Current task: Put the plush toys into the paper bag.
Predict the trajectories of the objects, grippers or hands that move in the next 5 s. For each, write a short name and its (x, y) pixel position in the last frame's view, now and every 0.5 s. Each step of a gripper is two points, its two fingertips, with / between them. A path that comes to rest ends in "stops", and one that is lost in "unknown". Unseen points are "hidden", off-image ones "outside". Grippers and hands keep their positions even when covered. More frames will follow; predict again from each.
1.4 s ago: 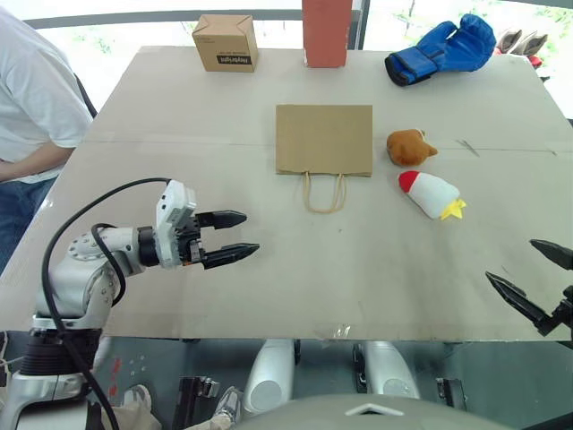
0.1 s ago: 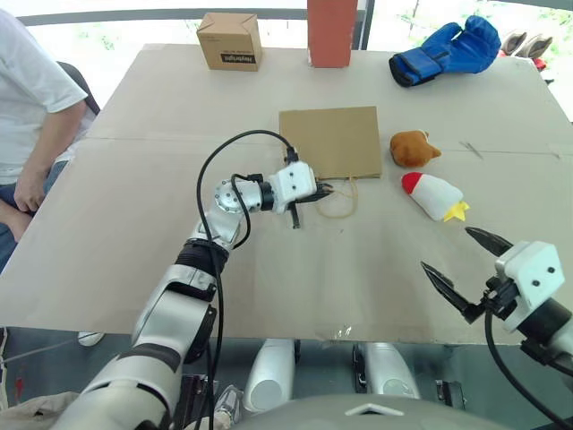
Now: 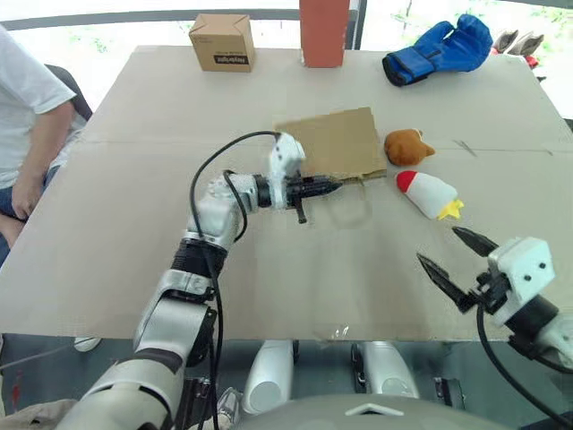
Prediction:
brown paper bag: (330, 148) (327, 162) (324, 175) (329, 183) (336, 176) (335, 174) (333, 175) (332, 177) (324, 184) (321, 180) (316, 170)
white and red rocket plush: (429, 194) (427, 194) (425, 193) (428, 193) (432, 195) (430, 192) (468, 143) (419, 144) (357, 175) (334, 176) (326, 162)
left gripper: (341, 181)/(343, 184) (328, 154)/(330, 153) (316, 126)/(317, 123) (308, 111)/(309, 105) (312, 111)/(313, 105) (319, 118)/(319, 112) (325, 125)/(326, 119) (342, 118)/(343, 113) (345, 121)/(347, 116) (322, 116)/(323, 111) (292, 106)/(293, 101)
right gripper: (416, 254)/(451, 228) (382, 234)/(407, 214) (348, 215)/(362, 201) (346, 202)/(365, 177) (395, 184)/(433, 156) (419, 191)/(447, 172) (462, 158)/(481, 143) (423, 158)/(437, 135) (364, 178)/(370, 149) (362, 181)/(374, 142) (388, 156)/(404, 130)

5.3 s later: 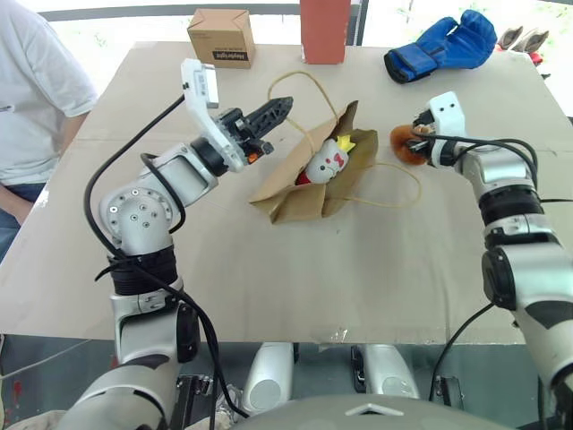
brown paper bag: (316, 170) (312, 174) (307, 178) (304, 175) (297, 171) (288, 171) (289, 165) (295, 158) (289, 161) (296, 165) (306, 165)
white and red rocket plush: (326, 161) hidden hidden hidden (310, 168) (301, 169) (301, 161) (305, 148) (300, 149) (303, 150) (312, 151)
brown plush toy: (413, 145) (371, 165) (330, 184) (322, 189) (317, 189) (308, 190) (308, 182) (317, 169) (315, 169) (320, 166) (315, 163)
left gripper: (292, 103)/(293, 98) (308, 114)/(309, 108) (324, 124)/(325, 119) (314, 113)/(315, 107) (297, 97)/(298, 92) (287, 89)/(288, 84) (288, 81)/(288, 76) (291, 73)/(291, 67) (290, 71)/(289, 66) (287, 73)/(286, 68) (280, 86)/(283, 87)
right gripper: (404, 144)/(414, 129) (361, 170)/(372, 150) (319, 196)/(330, 171) (348, 209)/(366, 179) (372, 206)/(392, 194) (363, 206)/(369, 202) (361, 194)/(365, 189) (371, 187)/(374, 183) (364, 194)/(366, 192) (359, 156)/(361, 154) (364, 144)/(371, 135)

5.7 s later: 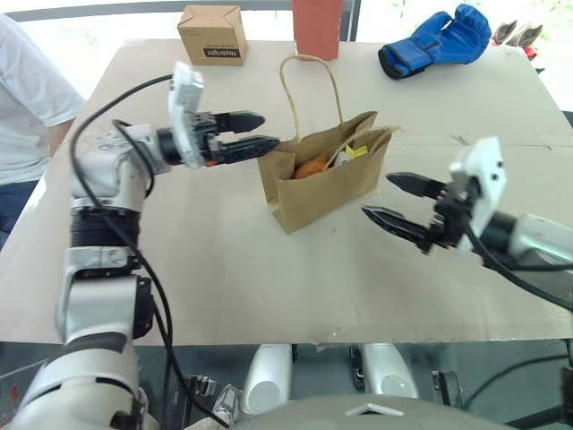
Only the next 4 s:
brown paper bag: (322, 170) (316, 168) (299, 164) (288, 162) (284, 163) (286, 157) (338, 168) (350, 172) (350, 176)
white and red rocket plush: (343, 161) (337, 157) (316, 147) (301, 144) (293, 143) hidden hidden hidden hidden
brown plush toy: (312, 173) (309, 170) (299, 165) (286, 162) (279, 161) hidden hidden hidden hidden
left gripper: (265, 119)/(280, 141) (267, 158)/(275, 178) (270, 162)/(286, 192) (255, 162)/(275, 194) (249, 171)/(268, 203) (262, 170)/(277, 179) (295, 167)/(305, 173) (286, 154)/(296, 175) (260, 163)/(272, 185)
right gripper: (361, 208)/(385, 176) (332, 211)/(338, 201) (308, 193)/(312, 187) (301, 189)/(304, 184) (295, 185)/(298, 179) (292, 184)/(296, 177) (361, 225)/(389, 189) (397, 244)/(435, 204) (420, 250)/(461, 216)

